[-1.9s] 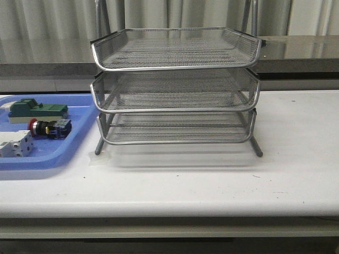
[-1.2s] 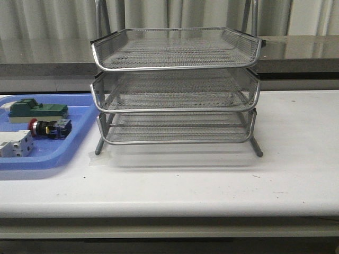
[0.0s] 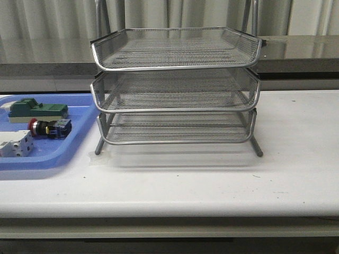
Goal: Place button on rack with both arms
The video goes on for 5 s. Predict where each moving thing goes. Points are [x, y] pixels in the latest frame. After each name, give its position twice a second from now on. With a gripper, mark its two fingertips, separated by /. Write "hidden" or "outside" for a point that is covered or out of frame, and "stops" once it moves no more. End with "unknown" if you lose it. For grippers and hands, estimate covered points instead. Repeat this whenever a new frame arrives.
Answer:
silver wire mesh tray: [175, 91] [175, 91] [175, 91] [175, 91] [175, 91] [175, 91] [175, 94] [175, 101] [177, 112] [177, 115] [177, 115]
robot's right gripper: outside outside [316, 69]/outside [271, 86]/[289, 103] [253, 92]/[269, 108] [236, 100]/[251, 115] [240, 105]/[245, 111] [251, 134]/[258, 141] [270, 147]/[281, 158] [267, 139]/[303, 164] outside

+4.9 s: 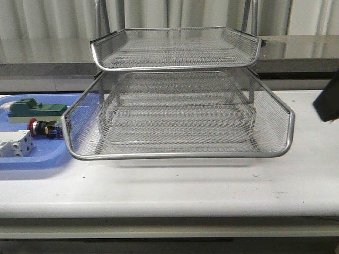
robot's left gripper: outside outside outside outside outside outside outside outside outside outside [17, 73]/[36, 84]
robot's right gripper: [330, 116]/outside outside outside outside outside outside stops

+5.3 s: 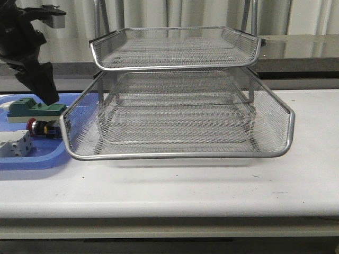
red-capped push button: [50, 129] [50, 129] [49, 129] [48, 130] [46, 122] [41, 73] [39, 28] [94, 25] [130, 55] [151, 88] [168, 114]
robot's left gripper: [43, 88]/[53, 102] [51, 114]/[55, 131] [54, 129]/[56, 146] [54, 134]/[56, 143] [54, 125]/[55, 133] [47, 75]/[49, 81] [41, 24]/[45, 31] [102, 18]/[105, 25] [175, 85]/[179, 94] [184, 101]/[189, 111] [183, 99]/[189, 113]

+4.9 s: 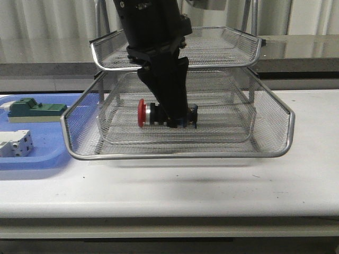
robot's left gripper: [183, 100]/[189, 113] [182, 92]/[189, 104] [162, 16]/[176, 22] outside outside outside outside outside stops
robot's right gripper: outside outside outside outside outside outside outside outside outside outside [309, 71]/[309, 71]

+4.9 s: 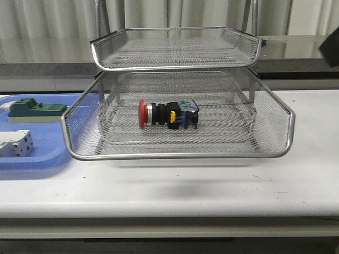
silver wire mesh tray: [177, 115] [177, 115] [177, 113] [175, 106] [176, 96] stops
red-capped push button: [168, 114] [168, 114] [168, 114] [167, 108] [169, 94] [169, 92] stops
robot's right gripper: outside [226, 137]/[226, 137] [183, 193]/[183, 193] [165, 159]/[165, 159] [183, 133]/[183, 133] [180, 129]/[180, 129] [241, 34]/[241, 34] outside outside outside outside

